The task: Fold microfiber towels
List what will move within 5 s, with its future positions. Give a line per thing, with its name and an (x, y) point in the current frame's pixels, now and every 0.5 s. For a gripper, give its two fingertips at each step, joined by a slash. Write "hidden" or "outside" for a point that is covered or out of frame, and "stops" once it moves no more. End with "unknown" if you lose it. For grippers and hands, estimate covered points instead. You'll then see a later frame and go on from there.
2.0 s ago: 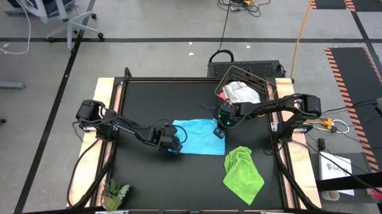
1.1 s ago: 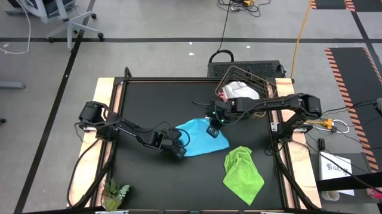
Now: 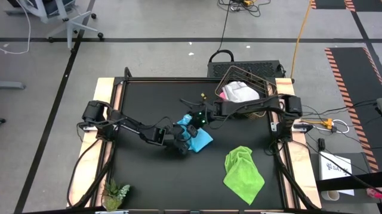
robot's left gripper: (181, 138)/(184, 141) (179, 139)/(183, 142) (170, 139)/(173, 142) (169, 139)/(173, 142) (169, 138)/(172, 141) (169, 138)/(173, 140) (169, 136)/(173, 138) (169, 133)/(173, 135) (169, 133)/(173, 135) (170, 133)/(174, 135) (169, 149)/(173, 151)
robot's right gripper: (186, 126)/(186, 126) (183, 128)/(184, 128) (180, 128)/(181, 125) (178, 129)/(180, 125) (200, 145)/(198, 140) (196, 146)/(193, 141) (200, 154)/(198, 150) (199, 154)/(196, 150) (199, 151)/(196, 147) (196, 146)/(196, 146) (191, 144)/(191, 144)

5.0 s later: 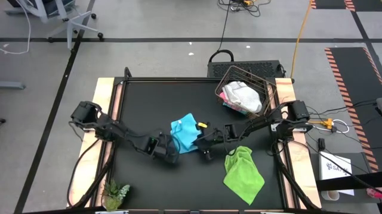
robot's left gripper: (169, 149)/(173, 151) (173, 151)/(177, 154) (174, 150)/(178, 153) (173, 150)/(177, 152) (175, 139)/(178, 141) (183, 134)/(187, 135) (180, 137)/(184, 139) (168, 140)/(172, 142) (163, 129)/(167, 131) (176, 134)/(180, 136) (176, 136)/(180, 137)
robot's right gripper: (191, 144)/(191, 144) (184, 138)/(184, 138) (185, 149)/(185, 149) (190, 154)/(189, 152) (192, 151)/(190, 147) (197, 146)/(197, 146) (197, 149)/(197, 149) (200, 150)/(200, 150) (200, 150)/(200, 150) (198, 148)/(198, 148) (198, 147)/(198, 147)

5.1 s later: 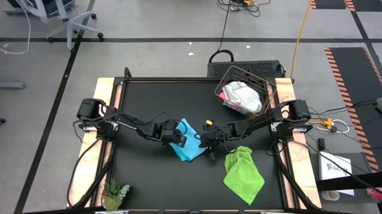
blue microfiber towel: (187, 140) (189, 143) (191, 141) (192, 140) (193, 141) (197, 139) stops
robot's left gripper: (176, 136)/(180, 138) (178, 144)/(181, 146) (181, 145)/(184, 146) (186, 137)/(189, 139) (184, 137)/(188, 138) stops
robot's right gripper: (199, 147)/(199, 147) (204, 138)/(204, 138) (209, 121)/(209, 121) (206, 137)/(206, 137) (206, 151)/(206, 151) (212, 141)/(212, 141) (220, 142)/(220, 141) (216, 137)/(218, 134) (215, 137)/(218, 136) (216, 138)/(218, 136) (215, 139)/(216, 138)

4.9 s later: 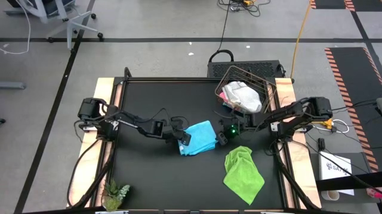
robot's right gripper: (215, 139)/(216, 138) (213, 139)/(213, 139) (214, 148)/(214, 148) (213, 150)/(214, 148) (205, 136)/(205, 133) (206, 140)/(206, 136) (202, 137)/(202, 133) (204, 135)/(204, 131) stops

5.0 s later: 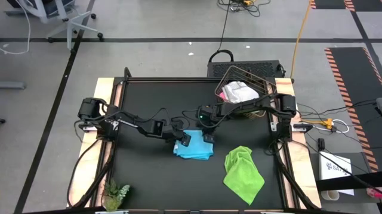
blue microfiber towel: (194, 144) (195, 144) (196, 143) (196, 143) (195, 143) (202, 133) (210, 119) (219, 106) (223, 86) (230, 83) (237, 88)
robot's left gripper: (185, 136)/(188, 137) (185, 136)/(188, 137) (185, 136)/(188, 137) (185, 136)/(188, 137) (185, 136)/(188, 137) (185, 136)/(188, 137) (186, 123)/(189, 125) (185, 120)/(188, 121) stops
robot's right gripper: (206, 137)/(206, 133) (206, 136)/(206, 132) (208, 132)/(208, 128) (209, 138)/(210, 134) (213, 139)/(214, 136) (211, 135)/(211, 135) (212, 128)/(212, 128) (220, 103)/(220, 103) (230, 66)/(230, 66) (232, 73)/(232, 73) (241, 78)/(241, 78)

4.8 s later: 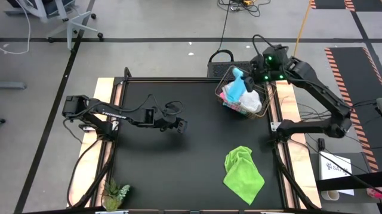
blue microfiber towel: (237, 86) (238, 92) (240, 98) (242, 98) (244, 98) stops
robot's right gripper: (241, 77)/(241, 77) (236, 81)/(236, 81) (254, 98)/(254, 98) (257, 91)/(257, 91) (257, 93)/(257, 92) (260, 92)/(264, 88) (238, 91)/(239, 89) (223, 98)/(223, 98) (222, 115)/(222, 115) (239, 148)/(239, 148) (252, 172)/(252, 172)

